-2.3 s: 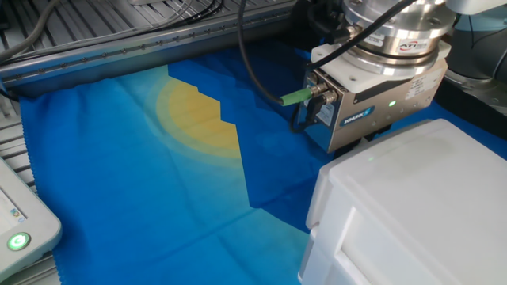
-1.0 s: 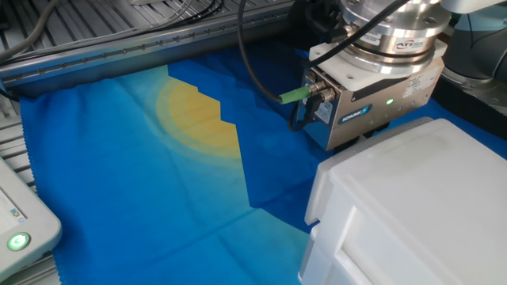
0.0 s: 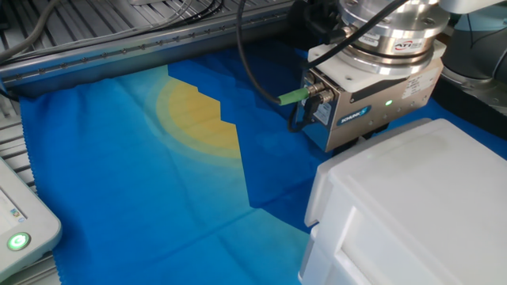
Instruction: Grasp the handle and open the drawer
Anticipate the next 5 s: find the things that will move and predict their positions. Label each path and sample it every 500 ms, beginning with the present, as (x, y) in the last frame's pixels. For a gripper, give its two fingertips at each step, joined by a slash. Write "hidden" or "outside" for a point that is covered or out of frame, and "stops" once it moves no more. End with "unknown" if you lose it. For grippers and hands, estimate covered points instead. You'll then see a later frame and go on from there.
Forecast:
white plastic drawer: (418, 215) (417, 215) (416, 214) (415, 213) (413, 212) (410, 210) (406, 208) (402, 207) (399, 205) (394, 203) (390, 201)
white plastic drawer cabinet: (426, 227) (425, 227) (425, 226) (425, 226) (424, 226) (422, 225) (419, 224) (417, 222) (414, 222) stops
gripper: (354, 158)/(350, 161) (351, 159)/(347, 161) (350, 159)/(345, 161) (349, 159)/(345, 161) (348, 157)/(343, 160) (343, 153)/(339, 156) (340, 151)/(336, 154) (336, 151)/(332, 153) (333, 149)/(329, 152) (329, 148)/(325, 150) (323, 147)/(319, 149)

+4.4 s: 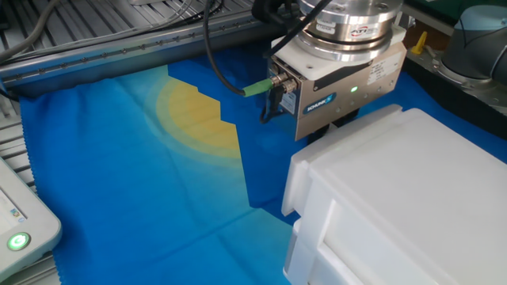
white plastic drawer: (395, 203) (391, 201) (387, 198) (385, 198) (383, 196) (381, 194) (379, 192) (376, 190) (372, 187) (368, 184) (364, 180)
gripper: (329, 148)/(325, 150) (324, 147)/(319, 149) (321, 145)/(317, 147) (321, 143)/(317, 146) (320, 143)/(316, 145) (317, 140)/(313, 143) (314, 138)/(310, 141) (311, 137)/(307, 139) (307, 135)/(303, 138) (302, 131)/(298, 133) (299, 129)/(295, 131)

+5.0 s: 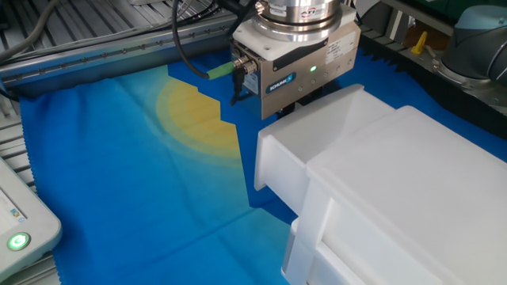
white plastic drawer: (364, 180) (360, 179) (359, 178) (357, 177) (353, 173) (349, 169) (346, 167) (343, 165) (339, 162) (336, 159) (333, 156)
gripper: (300, 129)/(296, 131) (297, 128)/(293, 131) (295, 128)/(292, 130) (296, 128)/(292, 131) (290, 123)/(286, 125) (287, 121)/(283, 123) (284, 119)/(281, 121) (280, 118)/(277, 120) (277, 115)/(273, 117) (274, 112)/(271, 114) (271, 109)/(268, 111)

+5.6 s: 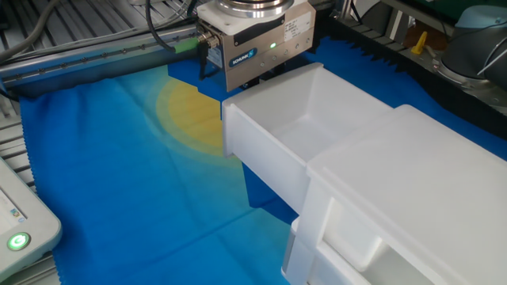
white plastic drawer: (328, 153) (324, 150) (321, 148) (316, 145) (311, 143) (307, 141) stops
gripper: (267, 107)/(263, 109) (263, 105)/(259, 107) (260, 103)/(257, 106) (255, 101)/(252, 103) (249, 99)/(246, 101) (244, 98)/(241, 100) (243, 96)/(240, 98) (242, 98)/(237, 102) (254, 97)/(220, 116) (251, 97)/(217, 116) (242, 86)/(207, 104)

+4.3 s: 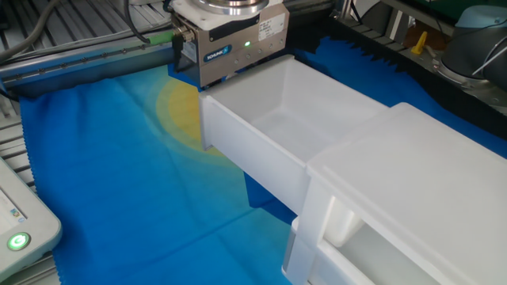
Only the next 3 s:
gripper: (253, 97)/(219, 117) (246, 91)/(211, 110) (241, 81)/(205, 98) (250, 71)/(209, 87) (268, 54)/(222, 64) (262, 93)/(255, 92) (273, 116)/(267, 114)

